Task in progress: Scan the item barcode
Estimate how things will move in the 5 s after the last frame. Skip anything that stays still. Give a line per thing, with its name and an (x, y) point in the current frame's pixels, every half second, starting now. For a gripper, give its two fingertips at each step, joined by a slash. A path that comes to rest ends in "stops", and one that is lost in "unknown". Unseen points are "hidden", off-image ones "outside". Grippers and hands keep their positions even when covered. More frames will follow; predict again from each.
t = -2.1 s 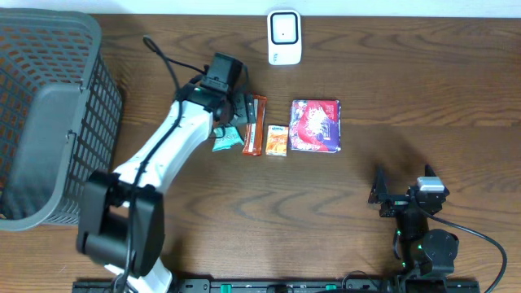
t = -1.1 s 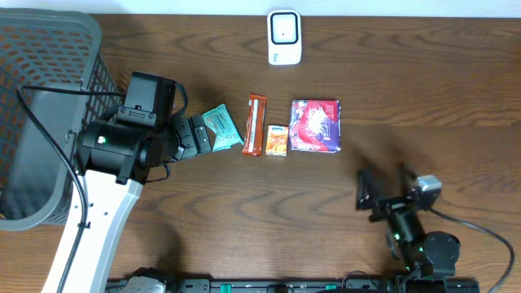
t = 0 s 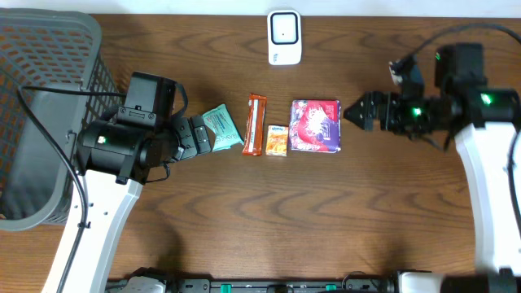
pink and purple packet: (316, 126) (316, 126) (319, 125) (351, 115) (362, 111) (339, 115) (330, 116) (339, 114) (383, 114) (350, 116) (333, 117)
right gripper: (344, 115)/(348, 111) (329, 116)/(332, 111) (328, 125)/(333, 119) (345, 121)/(348, 112) (353, 114)/(356, 103) (348, 100)/(354, 94) (339, 109)/(345, 104) (349, 116)/(353, 111) (375, 121)/(379, 110) (331, 121)/(337, 108) (330, 107)/(335, 98)

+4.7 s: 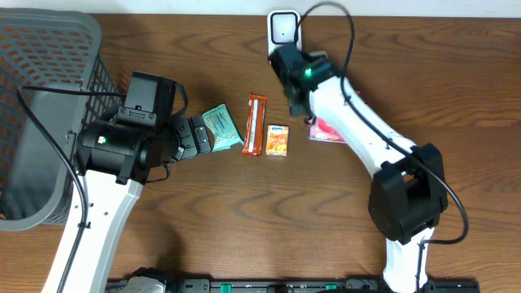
pink and purple packet: (335, 117) (331, 116) (331, 120) (302, 33) (291, 18) (408, 88) (502, 145) stops
small orange pack: (277, 140) (277, 140) (277, 140) (277, 140) (277, 140) (277, 140) (277, 140) (277, 140) (277, 144) (271, 139) (260, 128)
right gripper: (312, 121)/(318, 107) (342, 98)/(346, 91) (337, 125)/(343, 120) (310, 39)/(314, 35) (296, 28)/(301, 29) (404, 91)/(410, 88) (484, 135)/(482, 122) (365, 113)/(361, 91) (283, 127)/(291, 120) (269, 132)/(277, 131) (260, 120)/(261, 115)

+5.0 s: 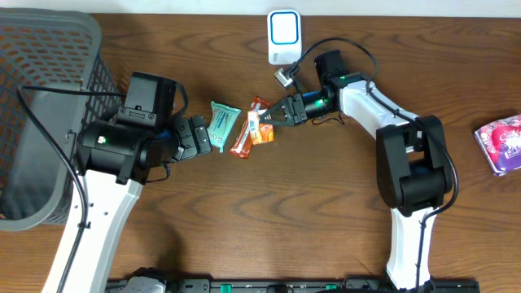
small orange pack: (260, 128) (264, 44) hidden hidden (431, 42) (476, 68) (519, 94) stops
red-orange candy bar: (250, 128) (250, 128) (250, 128) (250, 128) (250, 128) (250, 128) (250, 128) (250, 128) (253, 133) (263, 143) (270, 146)
right gripper: (260, 120)/(261, 115) (269, 50)/(269, 37) (279, 22)/(282, 14) (354, 27)/(357, 17) (388, 46)/(390, 32) (335, 75)/(338, 58) (282, 103)/(286, 83) (260, 114)/(273, 106) (249, 128)/(267, 127) (256, 137)/(276, 136) (257, 145)/(281, 143)

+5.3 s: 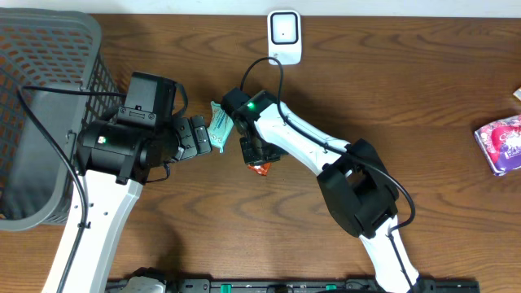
red-orange candy bar: (270, 146) (277, 143) (277, 143) (282, 143) (290, 141) (292, 140) (300, 143) (301, 144) (292, 88) (297, 22) (379, 58)
right gripper: (249, 162)/(272, 160) (281, 134)/(296, 137) (249, 135)/(275, 133) (266, 142)/(278, 143) (279, 136)/(288, 134) (289, 126)/(297, 124) (298, 136)/(316, 138) (297, 147)/(315, 149) (285, 102)/(296, 99) (289, 39)/(296, 34) (369, 54)/(381, 60)

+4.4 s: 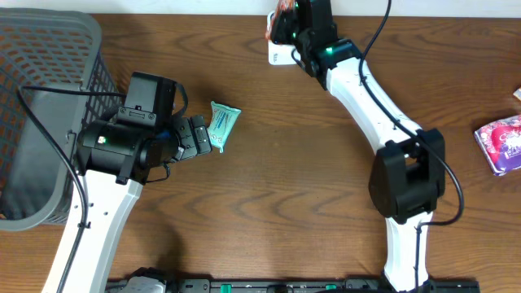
red-orange candy bar: (281, 15) (363, 51) (444, 87) (493, 109) stops
teal wipes packet: (221, 126) (221, 126) (221, 126) (221, 126) (221, 126) (221, 127) (223, 128) (267, 129) (321, 130) (346, 139) (349, 141)
right gripper: (273, 36)/(278, 28) (353, 51)/(364, 55) (432, 66)/(449, 81) (432, 83)/(451, 98) (311, 103)/(326, 103) (215, 121)/(227, 108) (220, 131)/(228, 120) (258, 139)/(266, 125) (304, 147)/(314, 129) (307, 140)/(328, 116) (333, 124)/(366, 129)

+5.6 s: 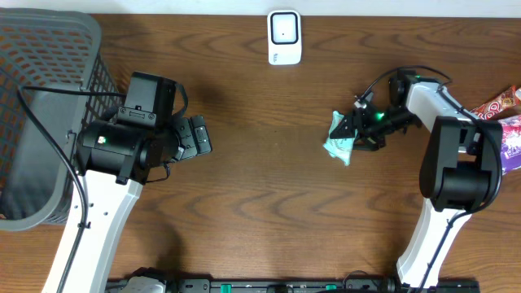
teal wipes packet: (341, 138) (326, 130) (320, 126) (314, 125) (299, 72) (296, 24) (340, 49) (448, 98) (462, 104) stops
right gripper: (330, 136)/(352, 145) (322, 123)/(345, 136) (319, 119)/(336, 128) (313, 119)/(323, 123) (302, 69)/(308, 69) (299, 28)/(303, 19) (342, 52)/(345, 42) (453, 81)/(460, 85) (456, 78)/(478, 98) (431, 138)/(449, 139) (406, 198)/(419, 180)

